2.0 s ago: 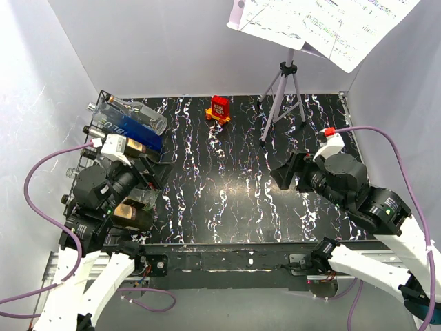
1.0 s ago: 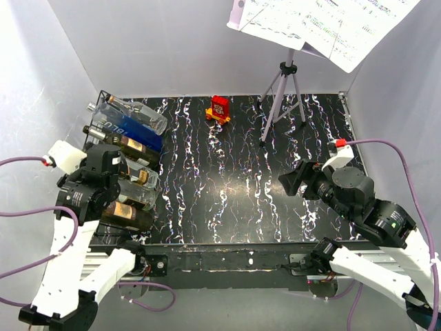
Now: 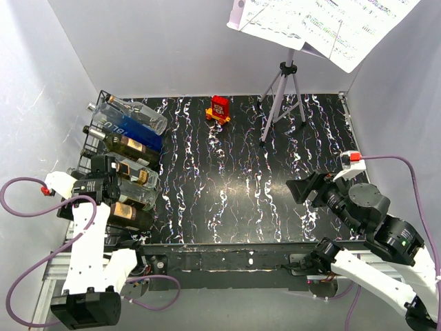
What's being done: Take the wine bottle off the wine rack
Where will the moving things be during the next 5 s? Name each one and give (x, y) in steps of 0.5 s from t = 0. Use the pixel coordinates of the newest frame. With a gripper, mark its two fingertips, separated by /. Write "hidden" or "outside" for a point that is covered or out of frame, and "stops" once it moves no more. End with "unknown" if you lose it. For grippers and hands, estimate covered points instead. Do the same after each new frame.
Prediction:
dark wine bottle with tan label: (116, 214) (116, 214) (116, 214) (116, 214) (116, 214) (116, 214) (115, 211) (111, 206) (133, 199) (168, 192) (214, 175)
robot's left gripper: (77, 218)/(85, 194) (77, 217)/(82, 202) (66, 200)/(66, 198) (71, 214)/(78, 190) (75, 214)/(80, 195) (77, 207)/(81, 196) (78, 208)/(81, 200) (72, 196)/(75, 188) (102, 185)/(108, 178) (150, 163)/(156, 161) (221, 139)/(227, 143)
robot's right gripper: (288, 180)/(307, 180) (288, 182)/(306, 180) (282, 185)/(301, 179) (289, 188)/(305, 180) (283, 189)/(298, 180) (281, 190)/(294, 181) (282, 190)/(296, 182) (285, 189)/(298, 180) (286, 188)/(300, 180) (296, 184)/(311, 177) (293, 183)/(309, 175)

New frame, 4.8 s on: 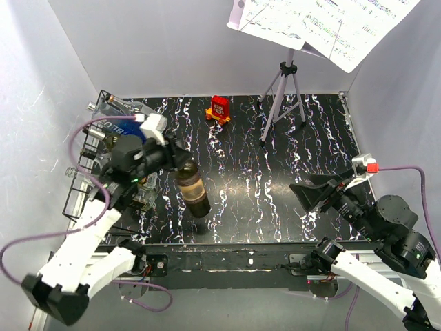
dark wine bottle with tan label: (192, 185) (246, 161) (287, 151) (299, 159) stops
robot's left gripper: (188, 151)/(194, 153) (260, 128)/(265, 133) (297, 130)/(301, 136) (309, 136)/(315, 145) (307, 126)/(320, 145) (258, 101)/(284, 117) (143, 136)/(171, 125) (90, 183)/(111, 161) (83, 189)/(97, 169) (80, 183)/(89, 167) (85, 184)/(90, 174)
robot's right gripper: (292, 183)/(307, 175) (295, 184)/(311, 176) (298, 185)/(315, 177) (299, 186)/(317, 178) (300, 186)/(317, 178) (300, 188)/(317, 181) (297, 189)/(314, 183) (294, 190)/(310, 184) (297, 194)/(313, 188) stops

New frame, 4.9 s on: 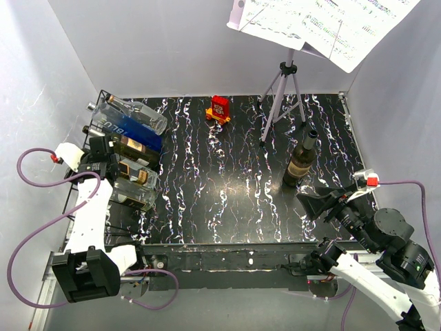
round clear glass bottle: (119, 189) (118, 187) (117, 184) (119, 182) (134, 183) (162, 180) (202, 171) (246, 154) (262, 149) (265, 149) (265, 149)
robot's left gripper: (84, 185)/(91, 172) (85, 184)/(90, 174) (83, 174)/(90, 165) (93, 171)/(102, 163) (113, 168)/(123, 164) (148, 155)/(157, 156) (202, 143)/(208, 148) (255, 125)/(261, 131) (272, 127)/(278, 134) (274, 110)/(289, 127) (246, 103)/(269, 120)
robot's right gripper: (299, 193)/(315, 187) (299, 193)/(315, 187) (296, 190)/(313, 184) (295, 187)/(311, 182) (292, 187)/(308, 181) (294, 186)/(309, 180) (294, 186)/(310, 179) (295, 186)/(311, 180) stops

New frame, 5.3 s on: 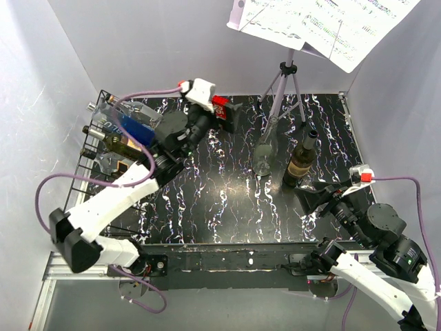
square clear bottle with black and gold label: (124, 169) (124, 169) (124, 169) (124, 169) (124, 169) (123, 169) (122, 168) (120, 164) (133, 164) (153, 166) (191, 176)
robot's left gripper: (213, 93)/(242, 105) (129, 135)/(152, 126) (97, 162)/(109, 147) (95, 163)/(103, 150) (95, 161)/(102, 151) (95, 160)/(100, 152) (95, 158)/(100, 151) (100, 155)/(107, 149) (114, 151)/(123, 148) (139, 150)/(148, 150) (182, 158)/(188, 161)

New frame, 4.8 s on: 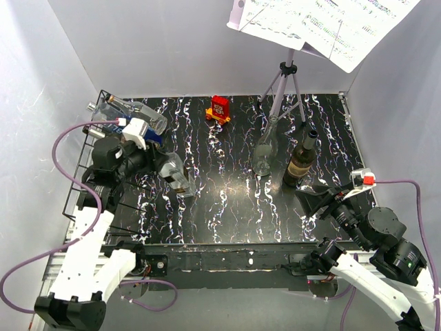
square clear bottle with black and gold label: (174, 172) (216, 181) (258, 189) (286, 192) (298, 192) stops
robot's left gripper: (162, 153)/(169, 156) (217, 170)/(222, 175) (268, 171)/(273, 177) (295, 170)/(299, 177) (302, 171)/(306, 177) (309, 160)/(319, 175) (305, 149)/(321, 173) (259, 118)/(286, 133) (161, 121)/(184, 114) (119, 130)/(129, 119) (98, 136)/(103, 127)
robot's right gripper: (297, 190)/(312, 185) (295, 190)/(311, 185) (306, 184)/(321, 178) (319, 185)/(333, 180) (323, 185)/(337, 180) (323, 185)/(338, 180) (322, 186)/(337, 182) (319, 188)/(334, 184) stops

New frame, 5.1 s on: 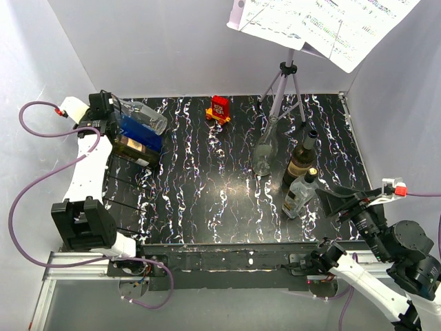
dark green wine bottle with silver neck: (127, 148) (127, 148) (124, 146) (120, 145) (119, 142) (128, 140) (175, 154) (218, 172) (239, 179) (260, 186) (267, 188)
robot's left gripper: (97, 136)/(102, 128) (97, 141)/(102, 132) (98, 140)/(102, 133) (96, 138)/(100, 131) (92, 131)/(98, 124) (108, 124)/(116, 119) (153, 129)/(161, 129) (228, 162)/(233, 167) (257, 164)/(262, 170) (271, 164)/(277, 172) (266, 147)/(282, 169)

